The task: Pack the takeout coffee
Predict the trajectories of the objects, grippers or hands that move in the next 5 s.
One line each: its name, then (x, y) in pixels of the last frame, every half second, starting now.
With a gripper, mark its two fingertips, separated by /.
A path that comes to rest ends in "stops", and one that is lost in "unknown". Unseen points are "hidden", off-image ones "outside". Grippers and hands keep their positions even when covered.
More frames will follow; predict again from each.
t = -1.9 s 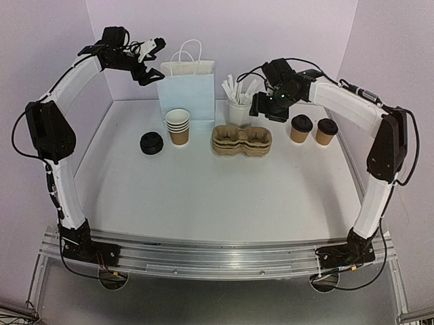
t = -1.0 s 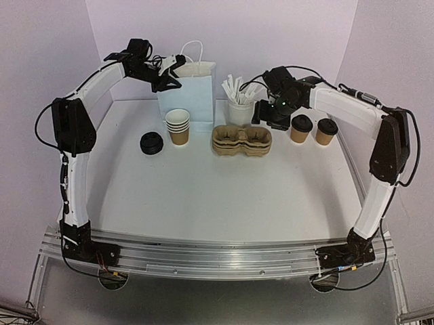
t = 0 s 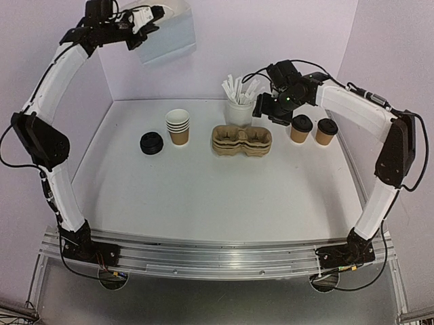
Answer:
light blue paper bag: (165, 30) (172, 125) (178, 168) (183, 168) (182, 167) (182, 166) (182, 165) (182, 165) (183, 159) stops
brown pulp cup carrier: (242, 136) (242, 136) (242, 136) (242, 136) (242, 136) (244, 136) (245, 133) (245, 133) (247, 127) (251, 107) (257, 75)
left gripper: (159, 28)/(157, 26) (158, 116)/(156, 112) (165, 161)/(163, 156) (172, 163)/(169, 159) (172, 162)/(170, 158) (172, 162)/(170, 158) (173, 161)/(170, 157) (173, 161)/(170, 157) (175, 155)/(173, 151) (177, 149)/(176, 132) (154, 109)/(151, 91)
right gripper: (255, 116)/(273, 121) (254, 113)/(272, 119) (248, 116)/(265, 121) (236, 131)/(254, 133) (235, 135)/(251, 137) (238, 137)/(248, 137) (240, 133)/(248, 134) (241, 133)/(249, 133) (242, 126)/(250, 127) (246, 107)/(254, 108) (255, 74)/(261, 78)

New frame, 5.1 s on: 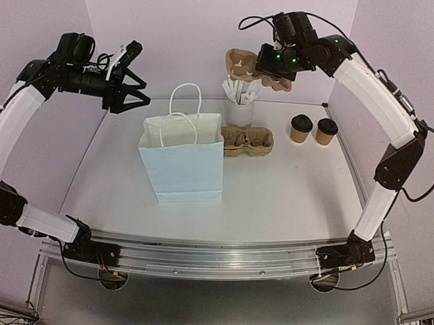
light blue paper bag: (183, 157) (183, 157) (194, 166) stops
brown pulp cup carrier: (258, 70) (241, 64) (199, 66) (194, 120) (197, 139) (197, 150) (197, 156) (195, 168) (195, 173) (196, 175) hidden
left gripper: (150, 102)/(146, 85) (163, 124)/(160, 111) (171, 136)/(172, 133) (165, 138)/(166, 134) (164, 139)/(164, 135) (166, 137)/(166, 134) stops
right gripper: (256, 70)/(262, 73) (242, 61)/(247, 66) (202, 63)/(207, 68) (195, 117)/(201, 120) (196, 138)/(202, 140) (193, 151)/(201, 152) (191, 159)/(198, 160) (189, 169)/(197, 170) (189, 172)/(197, 173) (186, 173)/(201, 173) (181, 153)/(195, 152)

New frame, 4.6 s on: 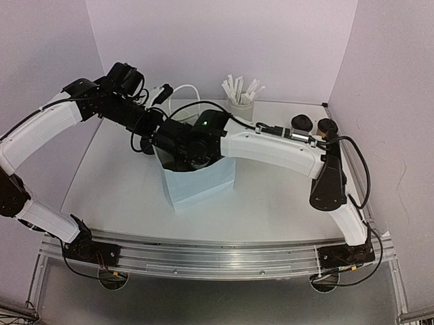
light blue paper bag: (194, 165) (196, 165) (198, 165) (194, 165) (193, 165) (193, 164) (193, 163) (193, 163) (191, 159) (189, 155) (185, 154)
brown pulp cup carrier: (196, 175) hidden hidden hidden hidden hidden hidden hidden hidden hidden (188, 165)
brown coffee cup with black lid: (300, 129) (300, 129) (300, 129) (300, 129) (300, 129) (300, 129) (300, 129) (300, 129) (300, 118) (299, 105) (294, 95)
right gripper: (186, 173)/(201, 173) (180, 150)/(194, 149) (177, 123)/(191, 123) (226, 88)/(239, 96) (284, 105)/(307, 112) (296, 113)/(322, 119) (293, 119)/(316, 122) (292, 120)/(312, 123) (292, 109)/(312, 113) (292, 95)/(313, 101) (287, 84)/(310, 92)

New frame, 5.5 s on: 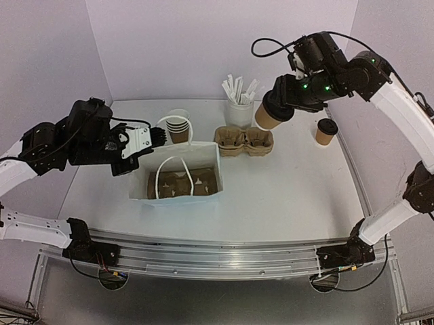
light blue paper bag: (177, 173) (172, 171) (173, 172) (174, 173) (175, 175) (177, 180) (178, 184) (178, 187) (178, 186) (178, 181) (172, 179)
brown pulp cup carrier: (182, 183) (173, 165) (176, 167) (179, 169) (182, 172) (184, 174) (187, 176) (187, 182) (188, 186) (187, 179) (181, 175)
brown coffee cup with black lid: (273, 111) (252, 127) hidden hidden hidden hidden hidden hidden hidden hidden hidden
left gripper: (153, 153)/(153, 150) (149, 156)/(150, 151) (152, 152)/(152, 149) (154, 149)/(154, 146) (156, 148)/(154, 144) (156, 151)/(154, 147) (158, 158)/(157, 153) (160, 159)/(158, 155) (156, 152)/(155, 149) (155, 155)/(154, 152) (150, 156)/(150, 152)
right gripper: (268, 98)/(290, 113) (245, 113)/(268, 133) (222, 134)/(245, 152) (198, 156)/(223, 171) (184, 172)/(210, 183) (184, 180)/(214, 185) (185, 185)/(216, 190) (185, 190)/(216, 194) (185, 191)/(216, 196) (184, 183)/(214, 190) (181, 181)/(210, 187)

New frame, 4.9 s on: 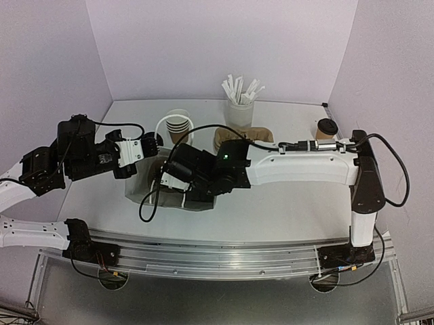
right gripper: (182, 181)/(210, 188) (178, 177)/(207, 182) (178, 175)/(206, 180) (179, 177)/(208, 182) (179, 177)/(208, 182) (179, 176)/(207, 180) (179, 172)/(207, 176) (178, 169)/(207, 172) (177, 171)/(209, 174) (177, 174)/(211, 179) (175, 176)/(210, 182)

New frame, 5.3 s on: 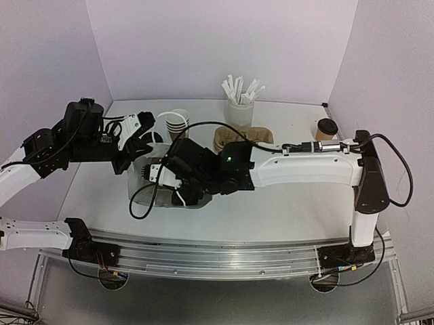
light blue paper bag: (171, 175) (172, 168) (173, 163) stops
left gripper: (153, 150)/(151, 147) (151, 147)/(150, 145) (151, 146)/(149, 143) (151, 146)/(149, 144) (149, 145)/(147, 143) (149, 145)/(148, 142) (151, 143)/(150, 140) stops
right gripper: (174, 177)/(208, 183) (176, 168)/(209, 168) (179, 157)/(211, 152) (189, 141)/(217, 142) (260, 104)/(288, 110) (312, 105)/(341, 110) (322, 117)/(347, 124) (321, 119)/(343, 126) (319, 121)/(339, 127) stops

